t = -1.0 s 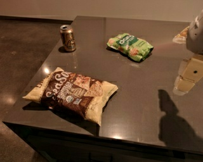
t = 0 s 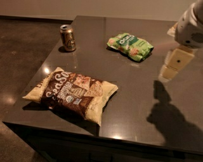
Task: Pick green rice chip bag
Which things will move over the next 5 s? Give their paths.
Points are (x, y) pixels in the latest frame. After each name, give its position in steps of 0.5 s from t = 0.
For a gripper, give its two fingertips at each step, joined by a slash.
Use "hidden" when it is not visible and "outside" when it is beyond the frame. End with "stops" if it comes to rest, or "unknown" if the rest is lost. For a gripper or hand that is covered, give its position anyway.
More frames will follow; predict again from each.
green rice chip bag: (130, 47) (130, 47) (130, 47) (130, 47) (130, 47) (130, 47) (130, 47) (130, 45) (130, 44) (126, 39) (119, 31)
robot gripper: (163, 80)/(168, 33) (150, 67)/(161, 28) (139, 54)/(154, 25) (133, 51)/(148, 27) (130, 50)/(143, 30) (129, 52)/(141, 33) (129, 54)/(139, 36) (131, 51)/(137, 39) (132, 49)/(136, 42) (129, 44)/(132, 38) (125, 36)/(128, 31)

